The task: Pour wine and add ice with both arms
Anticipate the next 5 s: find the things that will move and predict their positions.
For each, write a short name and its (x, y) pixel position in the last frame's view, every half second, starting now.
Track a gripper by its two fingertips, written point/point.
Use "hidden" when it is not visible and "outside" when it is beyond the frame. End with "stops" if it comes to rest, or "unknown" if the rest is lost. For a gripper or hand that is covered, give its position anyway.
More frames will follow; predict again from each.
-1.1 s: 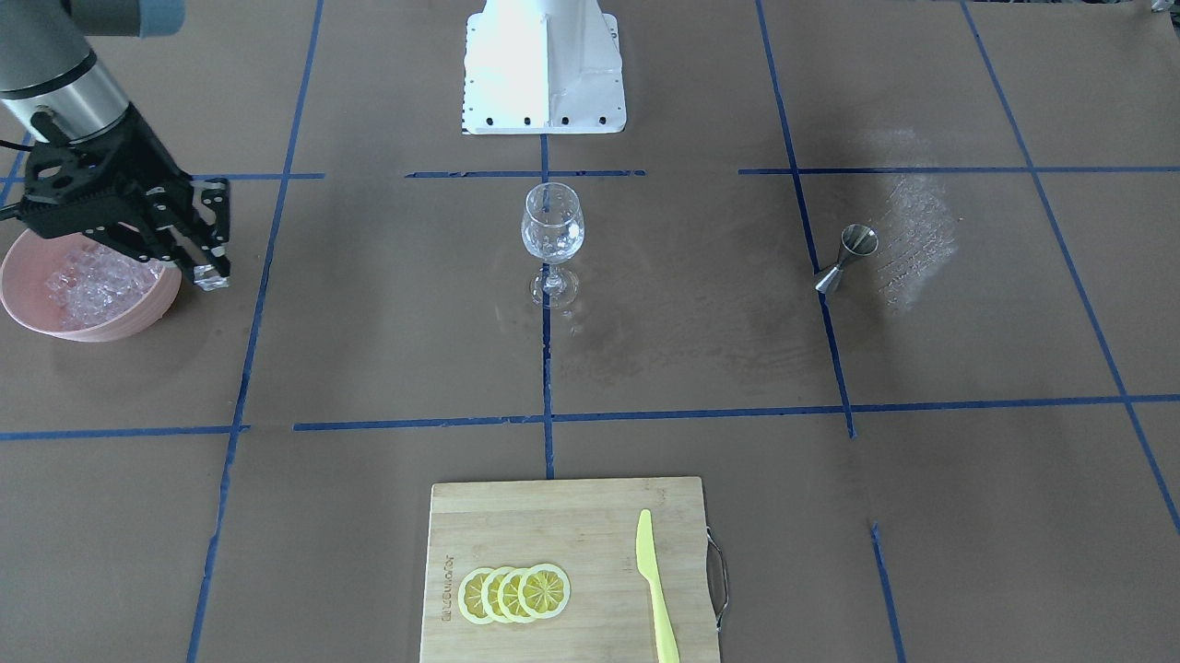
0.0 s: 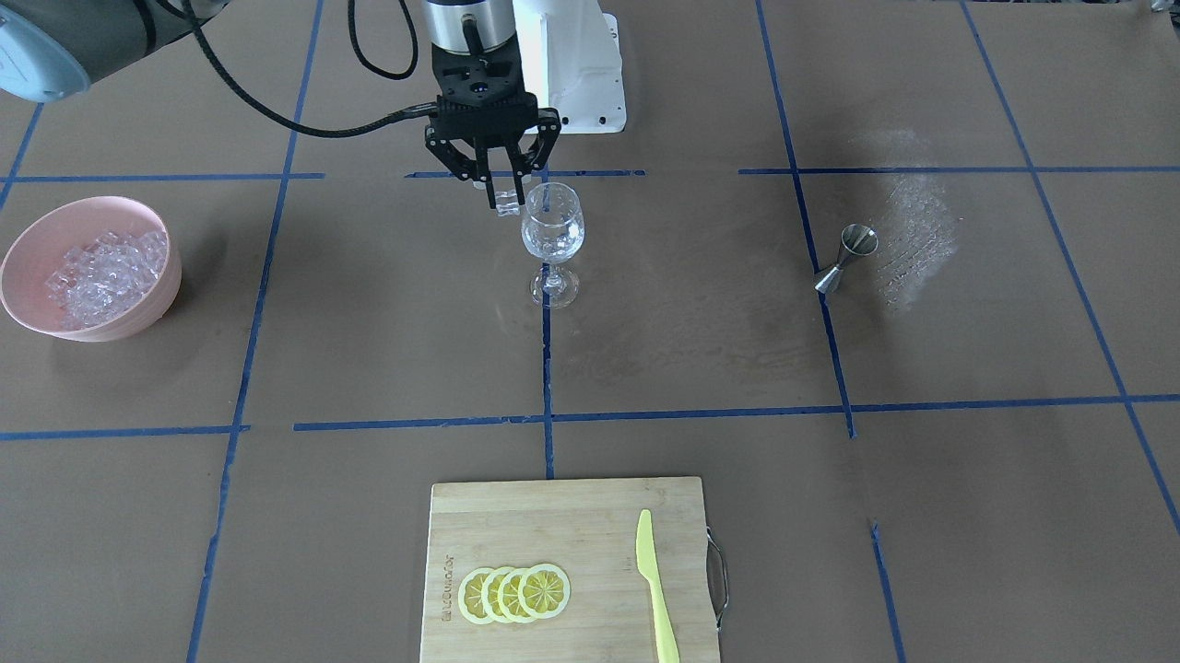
clear ice cube: (507, 204) (530, 200) (551, 197) (551, 226) stops
robot's right gripper: (527, 208)/(506, 211) (552, 198)/(531, 201) (569, 200)/(548, 203) (571, 201)/(549, 205) (591, 190)/(527, 199) (531, 212)/(452, 227) (323, 272)/(233, 299) (45, 330)/outside outside outside outside

